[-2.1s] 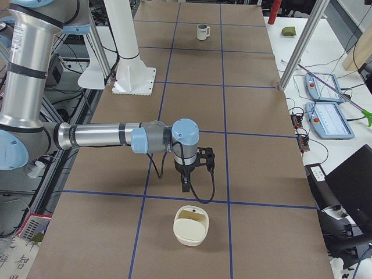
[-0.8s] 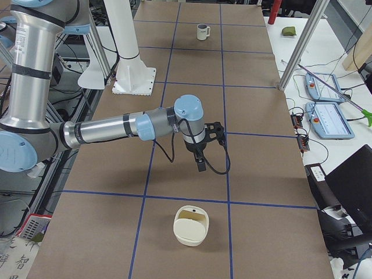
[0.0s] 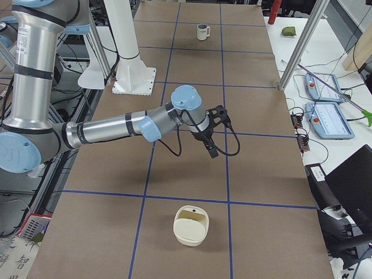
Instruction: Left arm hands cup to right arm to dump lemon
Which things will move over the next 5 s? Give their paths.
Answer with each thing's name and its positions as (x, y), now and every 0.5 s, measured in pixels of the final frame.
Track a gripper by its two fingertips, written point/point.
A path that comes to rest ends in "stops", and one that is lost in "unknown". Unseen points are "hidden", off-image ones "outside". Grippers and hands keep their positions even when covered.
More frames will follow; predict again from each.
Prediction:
white mug: (203, 32) (203, 32) (203, 32) (203, 32) (203, 32) (204, 31) (205, 29) (215, 29) (227, 30) (238, 30) (235, 35)
robot's left gripper: outside outside/(212, 1) (208, 9)/(207, 13) (203, 20)/(203, 25) (202, 25)/(201, 29) (202, 28)/(202, 28) (203, 26)/(203, 26) (214, 24)/(214, 24) (226, 23)/(226, 23) (235, 25)/(235, 25) (232, 31)/(233, 31)
robot's right gripper: (208, 138)/(216, 155) (208, 124)/(218, 139) (209, 114)/(216, 128) (209, 113)/(216, 126) (209, 113)/(216, 126) (209, 113)/(216, 127) (213, 103)/(223, 115) (222, 85)/(234, 95) (225, 69)/(236, 76) (222, 55)/(232, 60) (217, 50)/(226, 55)

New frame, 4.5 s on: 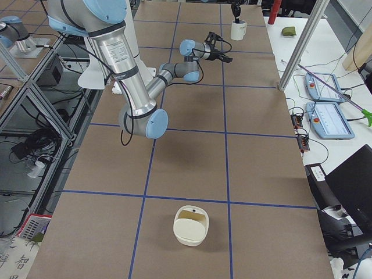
white mug: (238, 30) (235, 35) (231, 41) (228, 44) (226, 46) (225, 47) (224, 48) (224, 48) stops
robot's left gripper: (235, 25)/(235, 25) (232, 31)/(232, 32) (227, 37)/(228, 37) (225, 39)/(225, 39) (223, 41)/(223, 41) (222, 42)/(222, 42) (221, 42)/(222, 43) (220, 43)/(220, 43) stops
robot's right gripper: (222, 54)/(232, 60) (217, 50)/(226, 55) stops

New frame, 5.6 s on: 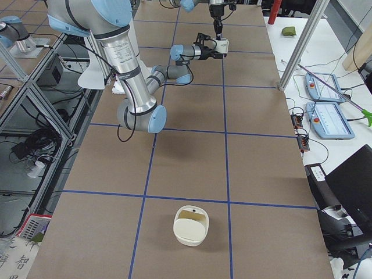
white mug: (221, 47) (220, 47) (219, 47) (222, 53) (226, 61) (220, 73) (212, 92) (204, 123) (196, 153) (193, 166) (190, 180)
robot's left gripper: (217, 43)/(217, 43) (216, 42)/(217, 43) (218, 30)/(219, 34) (220, 15)/(220, 21) (223, 4)/(220, 11) outside/(217, 4) stops
robot's right gripper: (217, 51)/(226, 55) (216, 51)/(224, 55) (216, 51)/(224, 55) (221, 56)/(228, 62) (224, 65)/(231, 73) (218, 73)/(224, 82) (208, 89)/(213, 102) (202, 117)/(205, 133) (197, 144)/(199, 162) (195, 163)/(195, 180) (194, 169)/(192, 183)

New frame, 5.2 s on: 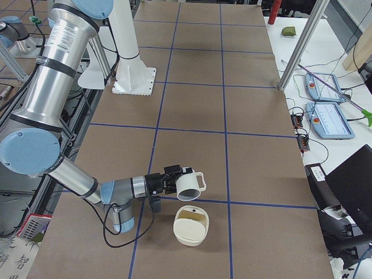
robot's right gripper: (193, 170)/(192, 182) (196, 172)/(194, 178) (193, 173)/(192, 175) (190, 185)/(190, 184) (196, 186)/(195, 182) (198, 185)/(197, 179) (194, 182)/(193, 173) (192, 182)/(191, 175) (192, 173)/(193, 178) (195, 170)/(197, 187) (189, 183)/(192, 201)

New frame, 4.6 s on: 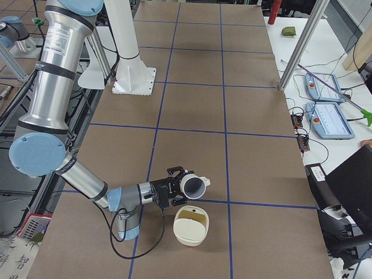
white mug: (194, 185) (192, 183) (190, 181) (203, 163) (231, 126) (253, 95) (249, 87) (245, 80) (243, 75) (242, 73) (240, 68)
robot's left gripper: outside/(218, 3) outside/(218, 3) outside/(218, 4) outside/(217, 4) outside/(217, 4) (220, 0)/(218, 5) (221, 3)/(220, 8) (221, 4)/(220, 9) (221, 4)/(220, 9) (221, 4)/(220, 9) (222, 13)/(223, 16)
robot's right gripper: (195, 173)/(197, 191) (186, 187)/(190, 205) (182, 186)/(190, 200) (198, 170)/(208, 182) (229, 137)/(240, 148) (246, 93)/(255, 101) (240, 81)/(248, 88) (239, 81)/(248, 88) (239, 80)/(247, 87) (238, 78)/(246, 84) (235, 70)/(242, 76)

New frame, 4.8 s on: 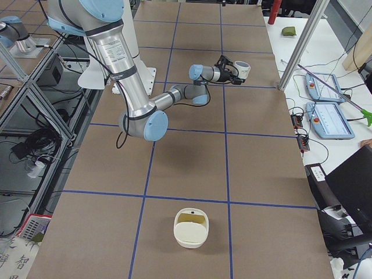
white mug: (241, 71) (239, 64) (237, 56) (234, 54) (231, 53) (229, 51) stops
robot's left gripper: (222, 7)/(222, 11) (224, 20)/(226, 21) (224, 28)/(228, 29) (224, 35)/(229, 35) (223, 37)/(228, 38) (224, 42)/(226, 42) (225, 44)/(227, 44) (224, 45)/(225, 45) stops
robot's right gripper: (236, 73)/(244, 79) (235, 67)/(242, 70) (234, 62)/(242, 63) (231, 59)/(238, 60) (229, 57)/(235, 59) (227, 57)/(234, 59) (227, 55)/(234, 57) (227, 55)/(233, 57) (226, 55)/(233, 57) (226, 55)/(233, 58) (224, 57)/(231, 60)

